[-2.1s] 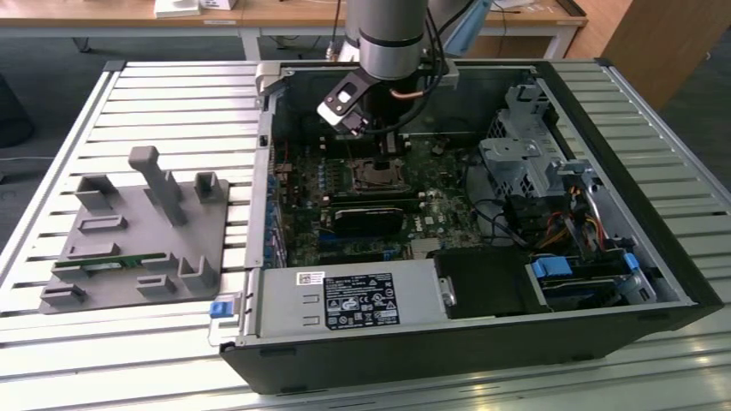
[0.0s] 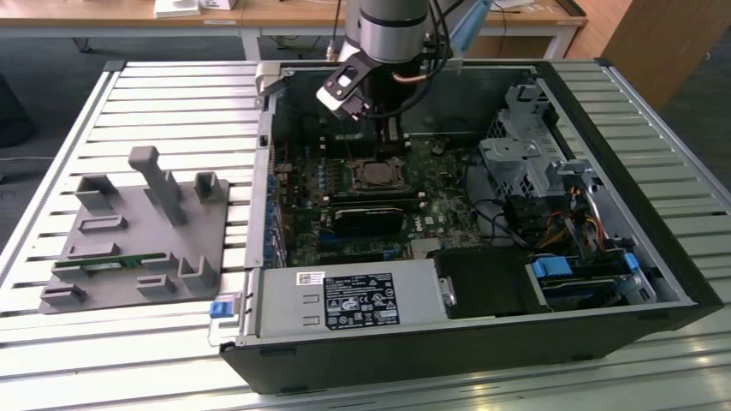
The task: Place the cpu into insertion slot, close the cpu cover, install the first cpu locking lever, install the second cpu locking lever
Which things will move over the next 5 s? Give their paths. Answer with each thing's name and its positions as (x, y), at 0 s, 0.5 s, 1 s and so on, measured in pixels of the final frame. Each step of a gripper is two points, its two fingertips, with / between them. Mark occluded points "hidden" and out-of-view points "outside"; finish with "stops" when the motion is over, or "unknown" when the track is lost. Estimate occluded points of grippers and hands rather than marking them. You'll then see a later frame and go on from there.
gripper: (383, 165)/(382, 165) (383, 161)/(383, 161) (384, 156)/(384, 156) (384, 151)/(384, 151) (385, 146)/(385, 146) (386, 141)/(386, 141) stops

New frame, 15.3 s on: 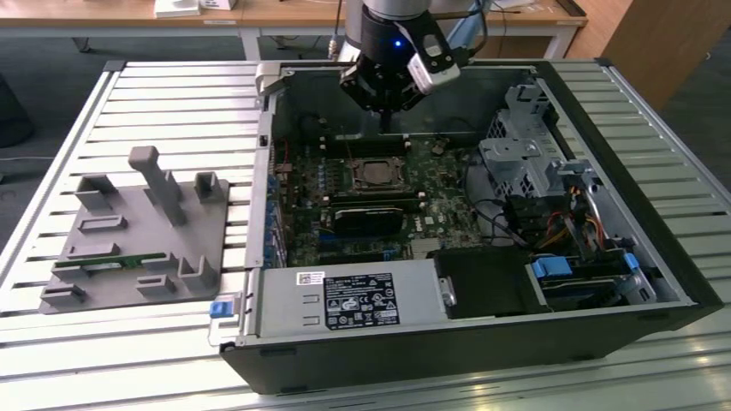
gripper: (383, 136)/(383, 136) (381, 136)/(381, 136) (376, 137)/(376, 137) (372, 139)/(372, 139) (371, 144)/(370, 144) (365, 145)/(365, 146) (357, 148)/(356, 148) (349, 149)/(349, 149) (344, 148)/(344, 148) (340, 148)/(339, 148) (337, 146)/(337, 147)

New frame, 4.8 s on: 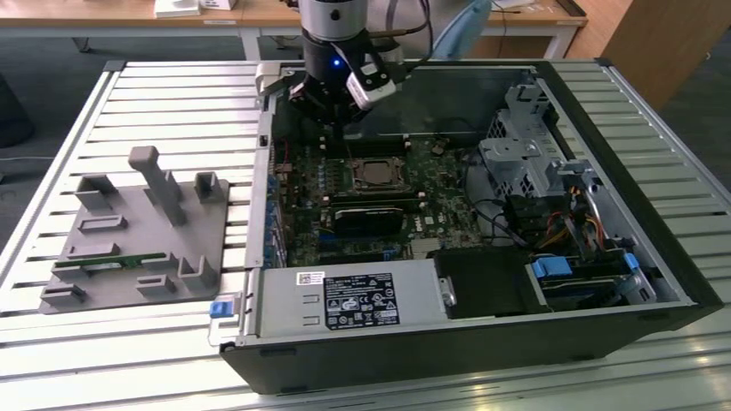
metal cpu locking lever: (348, 150) (348, 150) (348, 150) (350, 149) (355, 148) (365, 149) (371, 151) stops
gripper: (338, 147)/(338, 147) (337, 144)/(336, 144) (336, 142)/(336, 142) (341, 142)/(341, 142) (352, 142)/(352, 142) (362, 142)/(361, 142) (361, 138)/(361, 138) (361, 140)/(361, 140) (363, 144)/(363, 144) (368, 146)/(368, 146) (370, 149)/(369, 149)

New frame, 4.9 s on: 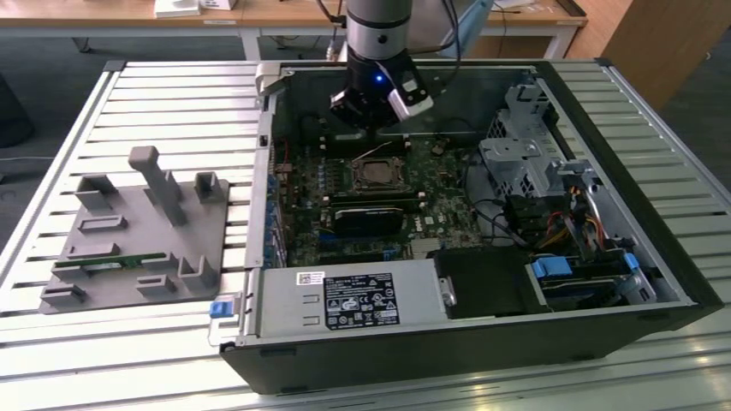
gripper: (369, 149)/(369, 149) (372, 150)/(371, 150) (374, 150)/(374, 150) (377, 151)/(377, 151) (380, 151)/(380, 151) (382, 153)/(381, 153) (382, 157)/(382, 157) stops

